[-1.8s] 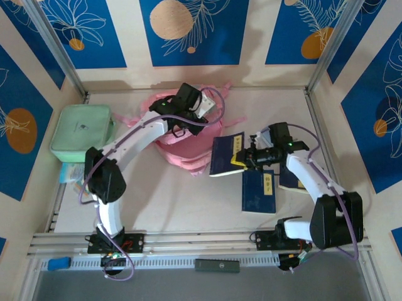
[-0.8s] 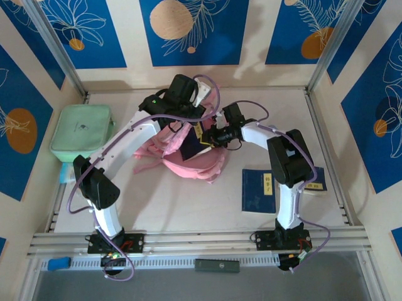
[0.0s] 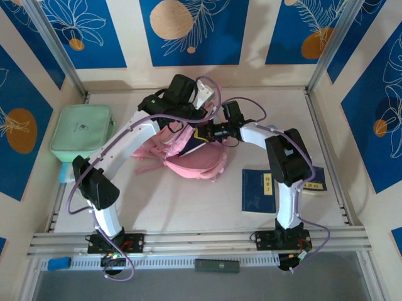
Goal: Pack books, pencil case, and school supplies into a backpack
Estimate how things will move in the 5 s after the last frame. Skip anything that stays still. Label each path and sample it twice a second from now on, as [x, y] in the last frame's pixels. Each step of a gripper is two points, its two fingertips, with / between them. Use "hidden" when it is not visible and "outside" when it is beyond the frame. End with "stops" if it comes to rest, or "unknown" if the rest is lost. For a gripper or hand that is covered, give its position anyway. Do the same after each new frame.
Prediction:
blue book with yellow label: [259, 191] [259, 191] [259, 191] [259, 191] [259, 191] [258, 190] [250, 189] [248, 188] [245, 187] [244, 185] [241, 173]
left gripper: [198, 122]/[200, 120] [196, 122]/[198, 120] [196, 125]/[198, 123] [195, 131]/[198, 128] [205, 157]/[209, 151] [236, 181]/[238, 178] [234, 186]/[236, 183] [232, 184]/[234, 182] [231, 184]/[232, 182] [232, 184]/[234, 182] [227, 174]/[228, 176]
right gripper: [194, 134]/[195, 137] [193, 132]/[206, 141] [198, 151]/[201, 154] [211, 145]/[215, 149] [260, 154]/[273, 169] [265, 175]/[279, 196] [249, 181]/[266, 199] [247, 181]/[264, 199] [246, 182]/[258, 195] [249, 183]/[254, 188] [247, 172]/[249, 174]

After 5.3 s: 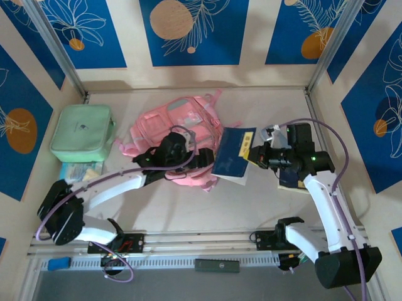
blue book with yellow label: [234, 154] [212, 147] [220, 139] [224, 135] [238, 136] [260, 138] [257, 142] [243, 149] [208, 158] [189, 144] [192, 147]
left gripper: [213, 154]/[213, 164] [210, 145]/[207, 154] [216, 137]/[214, 143] [219, 134]/[217, 137] [214, 142]/[212, 146] [212, 155]/[208, 162] [212, 160]/[209, 164] [203, 152]/[201, 154] [196, 140]/[194, 142] [193, 138]/[191, 140] [194, 137]/[192, 139]
right gripper: [243, 157]/[244, 159] [224, 149]/[225, 152] [224, 149]/[234, 159] [226, 149]/[236, 159] [241, 150]/[243, 152] [259, 150]/[261, 153] [257, 153]/[259, 156] [245, 159]/[246, 162] [213, 165]/[215, 168] [195, 150]/[197, 153] [205, 155]/[209, 162]

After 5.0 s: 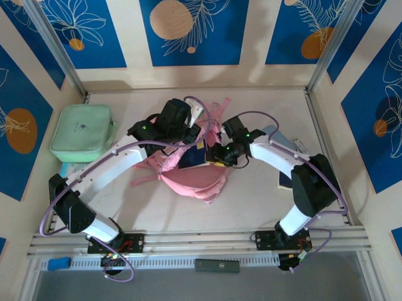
navy book with yellow label: [302, 178] [302, 178] [302, 178] [302, 178] [302, 178] [303, 178] [294, 177] [277, 179] [262, 180] [261, 180] [256, 179]
gray-blue pencil case: [278, 142] [278, 142] [278, 142] [278, 142] [278, 142] [278, 142] [278, 142] [271, 138] [263, 134] stops
left gripper: [194, 137]/[192, 139] [194, 138]/[192, 140] [200, 144]/[198, 146] [216, 159]/[214, 162] [231, 174]/[229, 177] [242, 178]/[240, 181] [246, 179]/[244, 182] [245, 179]/[243, 182] [249, 178]/[247, 181] [250, 179]/[248, 182] [244, 188]/[242, 191]
right gripper: [205, 155]/[209, 162] [203, 155]/[206, 159] [218, 154]/[222, 159] [261, 153]/[268, 163] [303, 151]/[313, 167] [308, 152]/[319, 168] [301, 151]/[313, 169] [277, 148]/[292, 168] [262, 148]/[279, 170] [268, 172]/[281, 194] [256, 171]/[269, 191]

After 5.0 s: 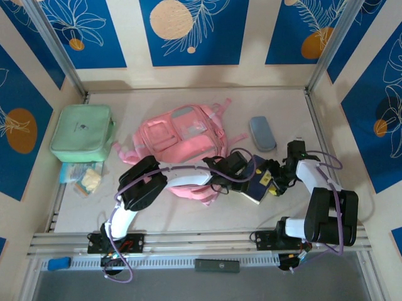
navy book with yellow label: [256, 179] [254, 179] [253, 178] [252, 178] [252, 178] [249, 174] [234, 156] [218, 145] [207, 144] stops
left gripper: [244, 188]/[242, 191] [246, 177]/[244, 180] [245, 178]/[243, 180] [244, 178]/[242, 181] [244, 178]/[242, 181] [239, 173]/[238, 177] [218, 150]/[216, 157] [204, 135]/[202, 144] [203, 134]/[201, 140] stops
right gripper: [256, 171]/[269, 191] [256, 174]/[271, 194] [254, 173]/[269, 190] [252, 172]/[266, 187] [256, 175]/[262, 181] [256, 174]/[258, 177] [242, 157]/[244, 160] [227, 146]/[229, 148] [217, 144]/[218, 147] [217, 146]/[218, 148] [219, 147]/[225, 153]

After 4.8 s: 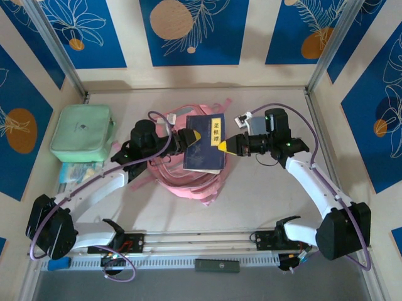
navy book with yellow label: [205, 142] [207, 141] [211, 137] [217, 136] [242, 137] [254, 140] [257, 143] [236, 150] [200, 152] [196, 149] [193, 144]
left gripper: [201, 136]/[200, 139] [202, 134]/[200, 137] [205, 131]/[203, 133] [204, 132]/[203, 139] [208, 155]/[205, 163] [214, 168]/[210, 174] [219, 170]/[215, 174] [207, 139]/[205, 141] [205, 134]/[204, 136] stops
right gripper: [218, 147]/[220, 149] [220, 147]/[230, 157] [220, 145]/[232, 157] [227, 145]/[233, 151] [249, 147]/[251, 149] [260, 149]/[262, 152] [262, 152]/[264, 154] [244, 158]/[246, 160] [208, 155]/[210, 158] stops

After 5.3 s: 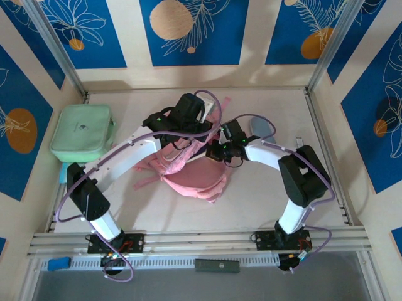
pink backpack: [184, 147] [186, 144] [187, 142] [188, 139] [190, 136] [191, 136] [190, 136] stops
left gripper: [205, 136]/[203, 138] [195, 145]/[193, 148] [185, 154]/[182, 159] [175, 164]/[171, 169] [175, 163]/[173, 167] [174, 161]/[172, 163] stops
right gripper: [206, 154]/[209, 157] [206, 159]/[208, 164] [206, 165]/[208, 171] [205, 171]/[207, 179] [194, 173]/[196, 182] [176, 169]/[177, 177] [178, 167]/[179, 171] [182, 168]/[183, 174] [173, 166]/[174, 171] [173, 167]/[174, 170] [182, 172]/[183, 175]

